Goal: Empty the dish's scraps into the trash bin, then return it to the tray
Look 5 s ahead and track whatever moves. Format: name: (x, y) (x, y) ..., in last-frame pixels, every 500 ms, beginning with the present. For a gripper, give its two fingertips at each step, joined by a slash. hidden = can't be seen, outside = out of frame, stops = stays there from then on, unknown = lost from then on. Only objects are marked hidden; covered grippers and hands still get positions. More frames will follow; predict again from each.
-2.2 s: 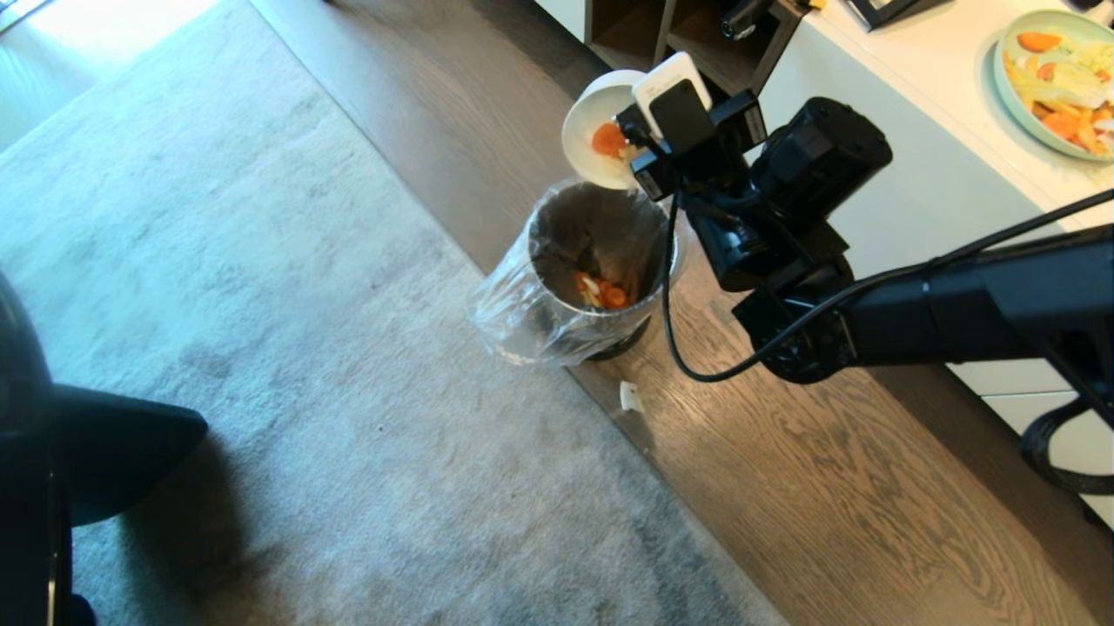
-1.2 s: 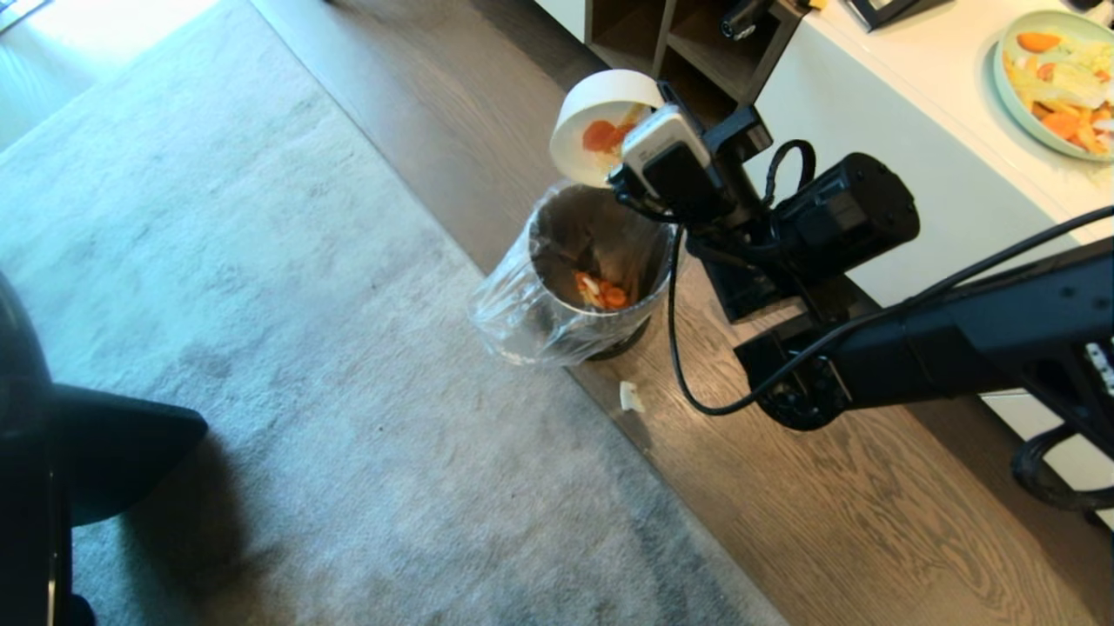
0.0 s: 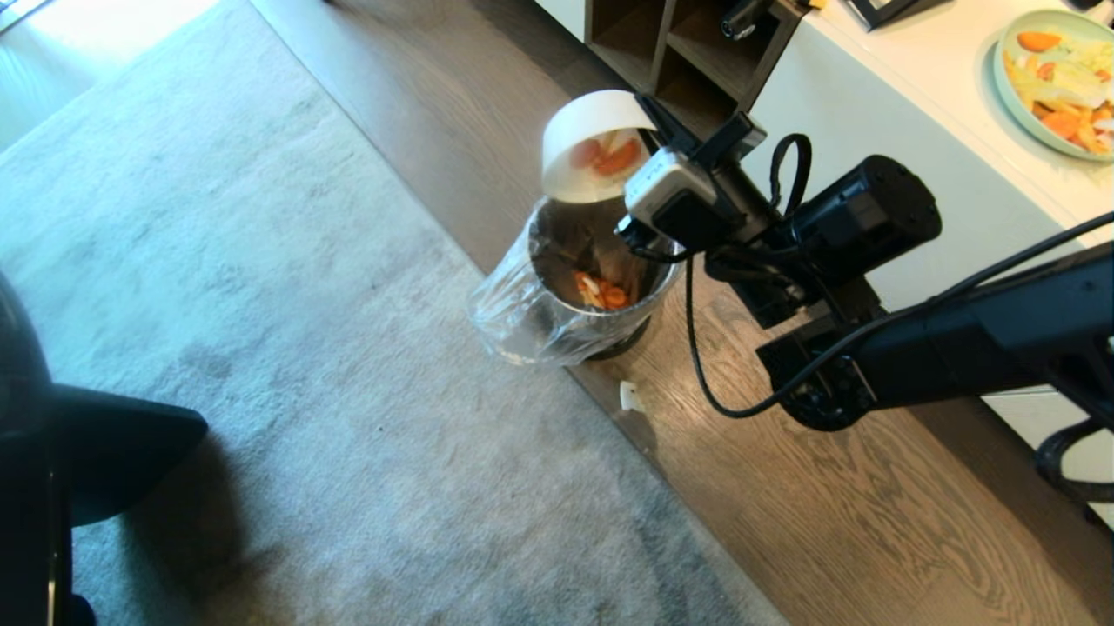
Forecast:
white bowl: (599, 146) (606, 133) (605, 119) (600, 107) (602, 68) (580, 58) (596, 55) (622, 52) (649, 49) (742, 85) (849, 156)
carrot and cabbage scraps: (606, 156) (613, 154) (612, 179) (609, 251) (611, 292) stops
robot's right gripper: (633, 101)/(636, 98) (645, 78)/(648, 74) (628, 82)/(631, 78) (630, 62)/(633, 59) (638, 24)/(641, 20) (613, 4)/outside outside outside outside (790, 10)/(795, 7) (870, 99)/(875, 96)

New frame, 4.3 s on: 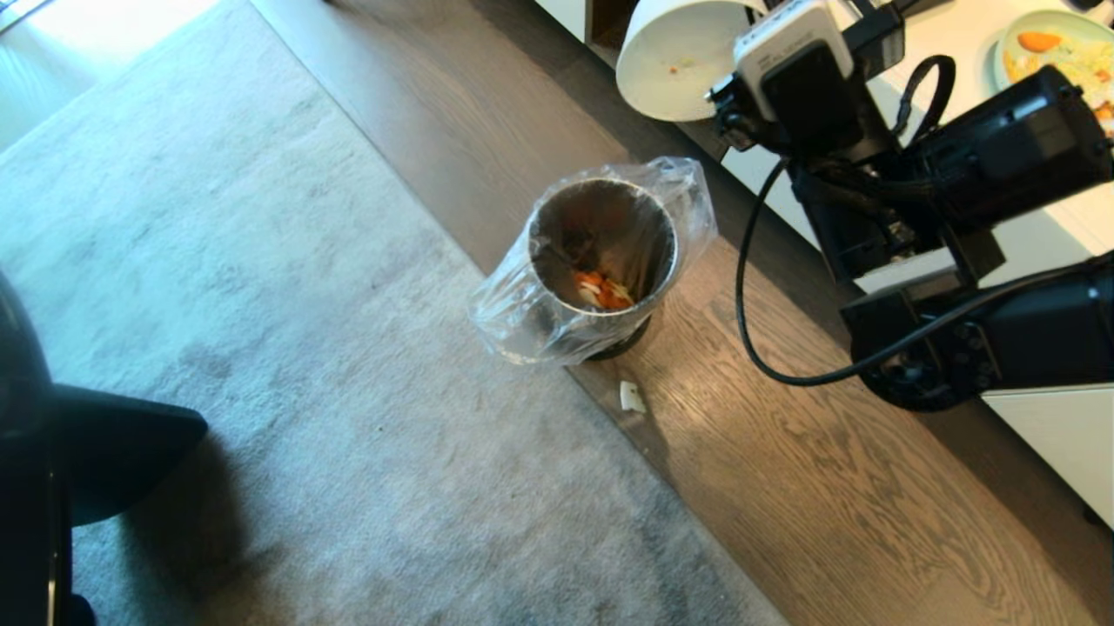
white bowl: (693, 52) (799, 123) (906, 194) (986, 312) (1038, 486) (1061, 608) (1063, 619) stops
robot's right gripper: outside (831, 38)/(836, 35) (961, 154)/(967, 152) (1066, 254)/(1072, 253) (1108, 470)/(1112, 470) outside outside outside stops

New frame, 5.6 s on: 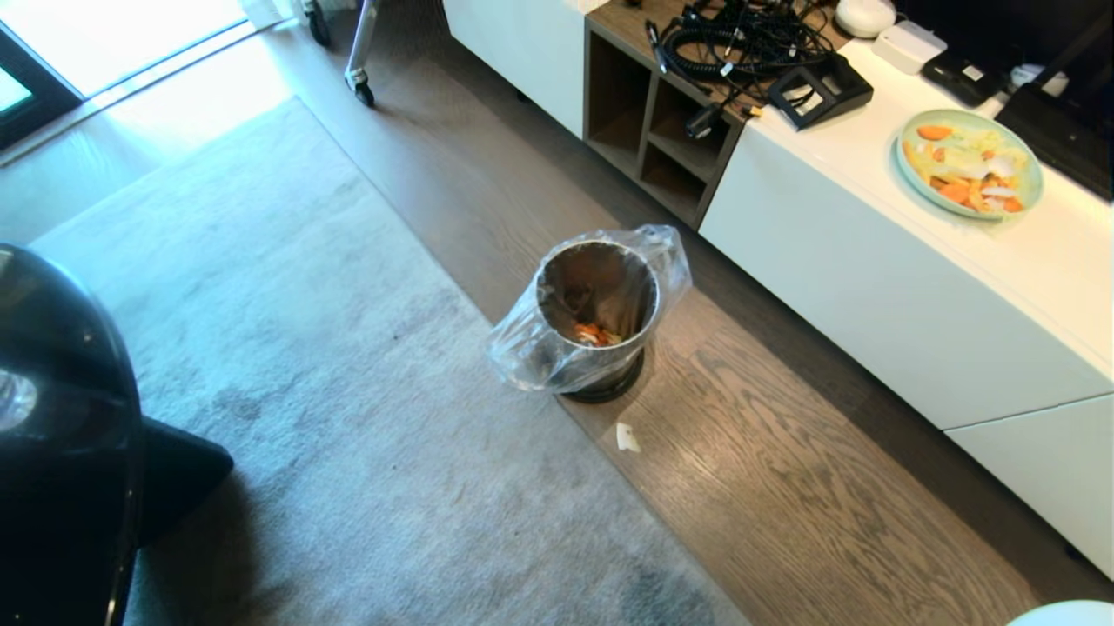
carrot and cabbage scraps: (599, 337) (595, 362) (592, 377) hidden hidden hidden hidden hidden hidden hidden hidden

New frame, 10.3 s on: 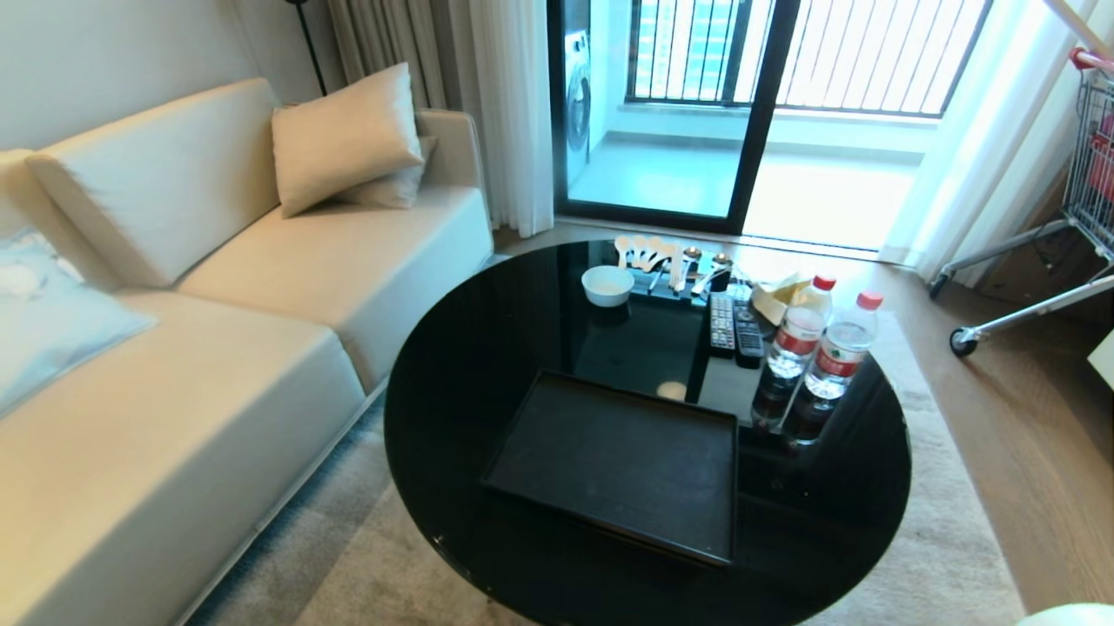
white bowl: (1069, 619) (1069, 619) (1069, 619) (1069, 619) (1071, 606) (1049, 558) (930, 499) (812, 440) (729, 400) (740, 414) (742, 420)
robot's right gripper: outside outside outside outside outside (1110, 510)/(1112, 509) (898, 371)/(901, 371) (788, 398)/(791, 399) (763, 417)/(766, 418) (778, 432)/(780, 433) (770, 441)/(772, 442)

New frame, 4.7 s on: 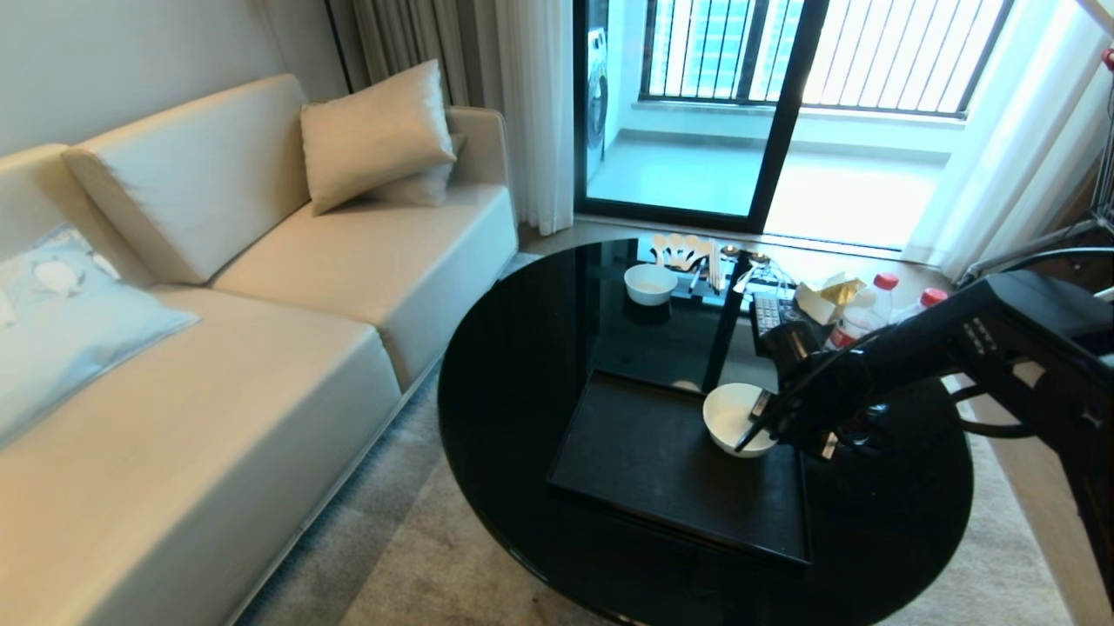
robot's right gripper: (775, 438)/(778, 439) (771, 443)/(773, 444) (773, 443)/(775, 445) (762, 449)/(791, 465) (755, 425)/(807, 453) (782, 393)/(828, 412) (860, 355)/(862, 356) (1015, 339)/(1017, 339) outside outside outside

